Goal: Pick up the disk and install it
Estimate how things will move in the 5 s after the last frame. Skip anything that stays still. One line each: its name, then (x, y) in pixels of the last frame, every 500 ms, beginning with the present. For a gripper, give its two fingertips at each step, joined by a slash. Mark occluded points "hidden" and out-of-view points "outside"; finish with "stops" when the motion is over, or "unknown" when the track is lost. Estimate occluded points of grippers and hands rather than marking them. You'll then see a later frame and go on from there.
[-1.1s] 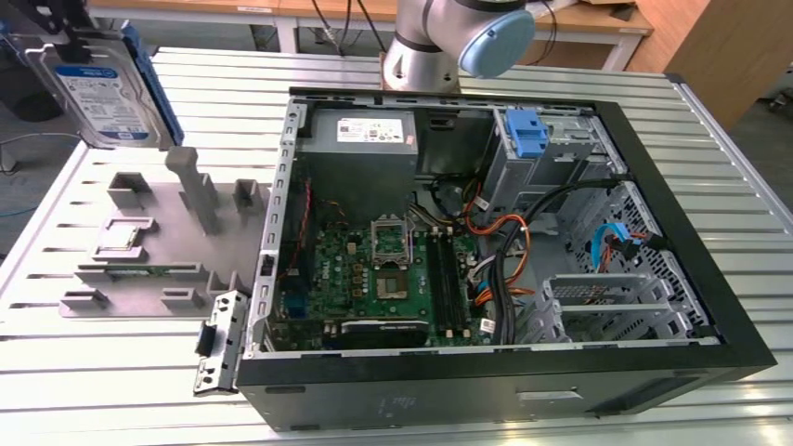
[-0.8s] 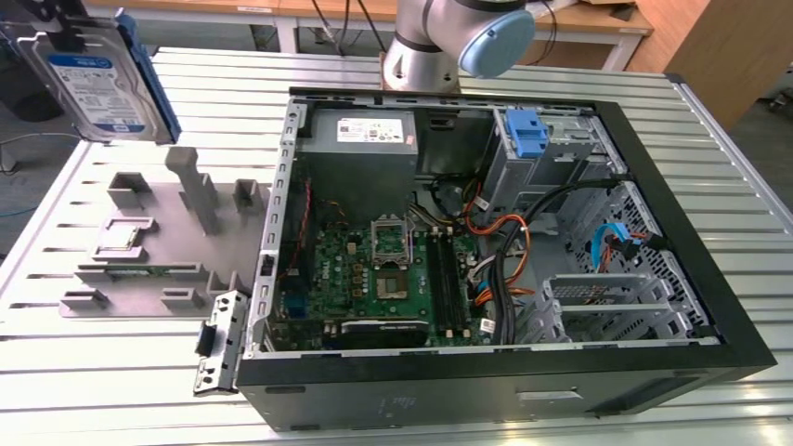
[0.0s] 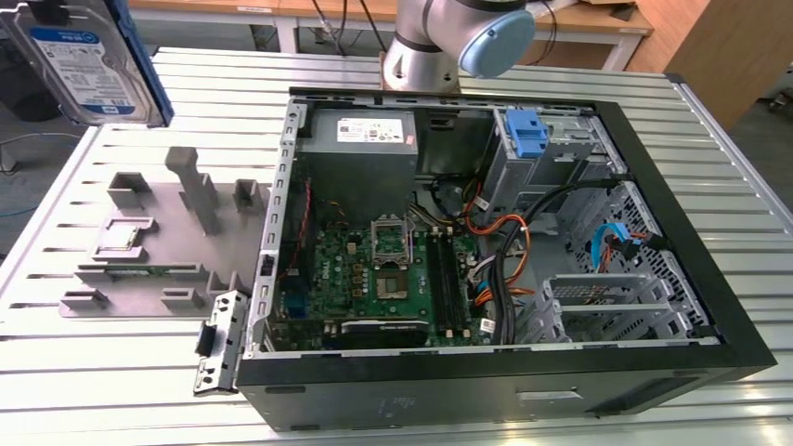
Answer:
hard disk in blue caddy: (88, 61) (86, 57) (83, 52) (81, 48) (78, 44) (76, 40) (73, 35) (71, 31) (73, 28) (81, 28) (95, 29)
gripper: (67, 28)/(55, 43) (59, 15)/(47, 30) (57, 11)/(45, 27) (57, 11)/(45, 26) (54, 6)/(42, 21) outside/(35, 11) outside/(31, 4) outside/(30, 3) outside/(31, 3) outside/(41, 3) outside/(60, 3)

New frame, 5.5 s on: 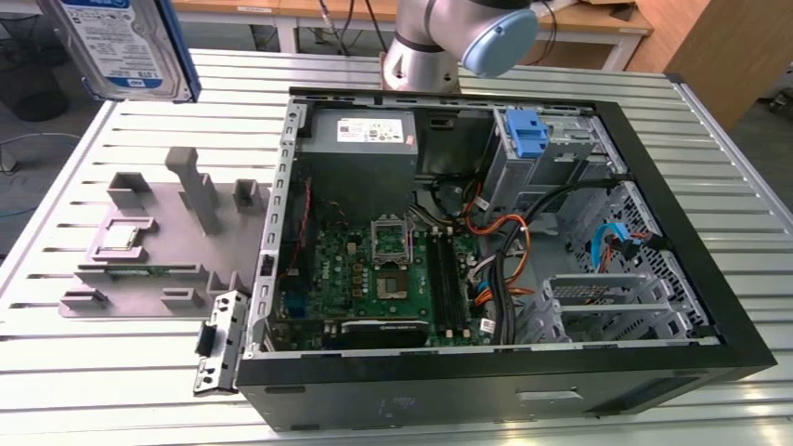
hard disk in blue caddy: (114, 30) (134, 30) (153, 31) (173, 31) (192, 32) (211, 33) (230, 34) (247, 34) (265, 35) (282, 36) (300, 37)
gripper: outside/(81, 3) outside/(102, 4) outside/(126, 4) outside/(147, 4) outside/(168, 4) outside/(189, 4) outside/(209, 5) outside/(228, 5) outside/(247, 5) outside/(266, 5) outside/(286, 5)

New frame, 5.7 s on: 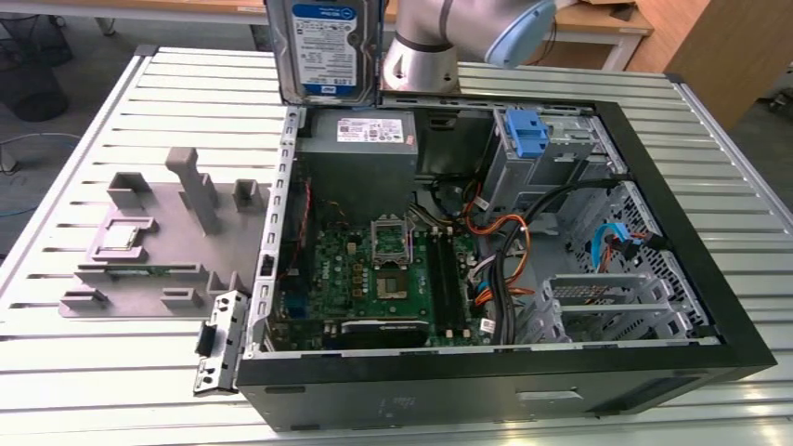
hard disk in blue caddy: (326, 38) (344, 40) (362, 41) (380, 42) (397, 43) (408, 44) (418, 45) (429, 45) (435, 47) (437, 50) (438, 55)
gripper: outside/(315, 5) outside/(334, 6) outside/(354, 6) outside/(373, 6) outside/(393, 6) outside/(412, 6) outside/(429, 6) outside/(433, 6) outside/(434, 6) outside/(434, 10) (434, 1)/(437, 16)

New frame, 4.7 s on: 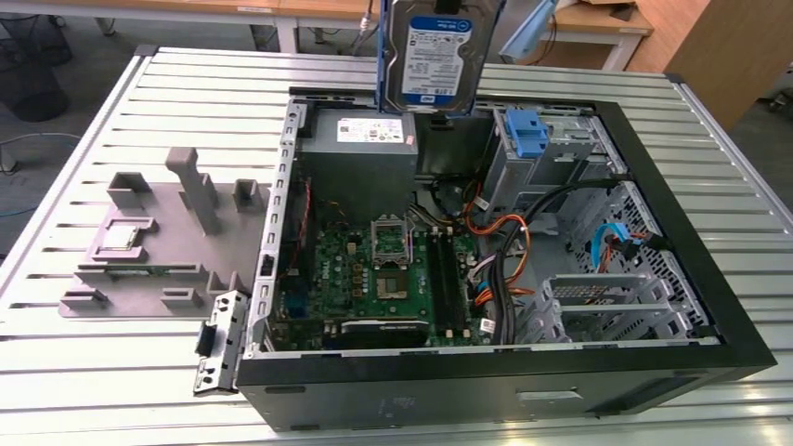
hard disk in blue caddy: (437, 51) (439, 58) (441, 65) (444, 73) (447, 82) (450, 90) (452, 100) (455, 110) (458, 119) (463, 128) (465, 137)
gripper: outside/(435, 12) (435, 4)/(438, 19) (437, 11)/(440, 26) (440, 19)/(443, 35) (443, 27)/(446, 44) (447, 36)/(450, 54) (450, 45)/(454, 63) (454, 54)/(458, 73) (458, 63)/(462, 83) (461, 71)/(465, 92) (464, 79)/(469, 101)

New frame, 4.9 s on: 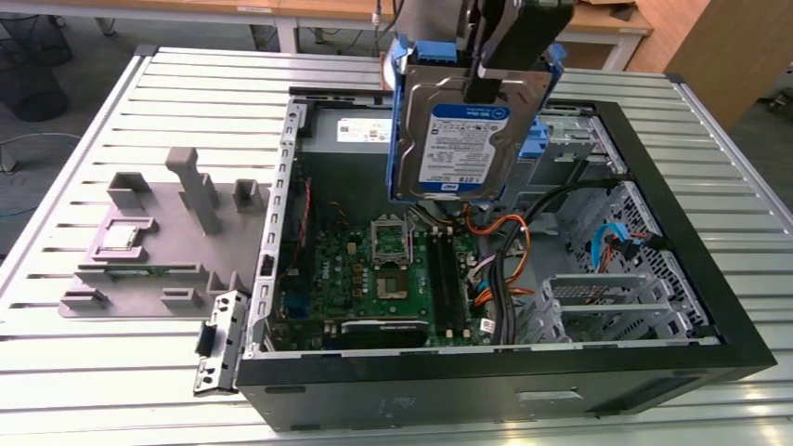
hard disk in blue caddy: (465, 135) (468, 143) (470, 150) (473, 156) (475, 162) (477, 167) (481, 173) (487, 177) (498, 180) (516, 182) (534, 182)
gripper: (463, 78)/(468, 100) (466, 85)/(471, 108) (468, 90)/(473, 114) (469, 93)/(474, 117) (472, 100)/(477, 125) (474, 109)/(480, 134) (477, 118)/(483, 144) (483, 121)/(490, 147) (499, 122)/(506, 148) (519, 122)/(527, 148) (540, 122)/(549, 148)

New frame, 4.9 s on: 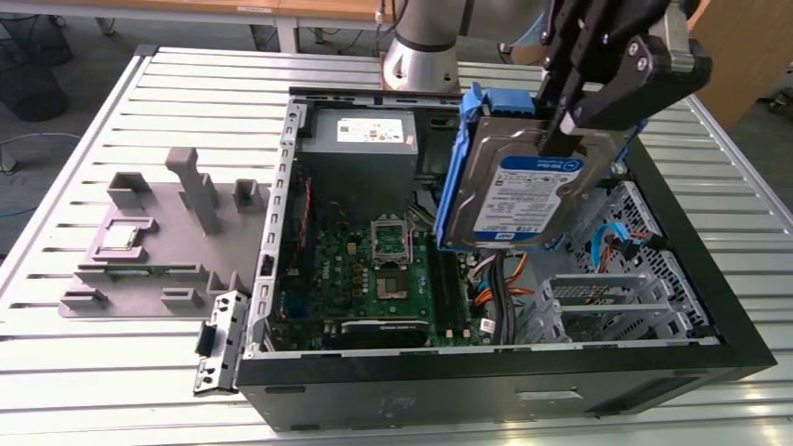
hard disk in blue caddy: (530, 182) (551, 183) (571, 184) (591, 186) (603, 193) (618, 201) (634, 211) (650, 213) (668, 215) (686, 216) (687, 218)
gripper: (535, 122)/(545, 148) (558, 123)/(568, 149) (580, 123)/(592, 149) (601, 124)/(614, 149) (616, 131)/(630, 157) (631, 140)/(646, 167) (649, 148)/(665, 176) (670, 150)/(687, 179) (692, 151)/(710, 179) (712, 151)/(732, 179) (711, 156)/(730, 184)

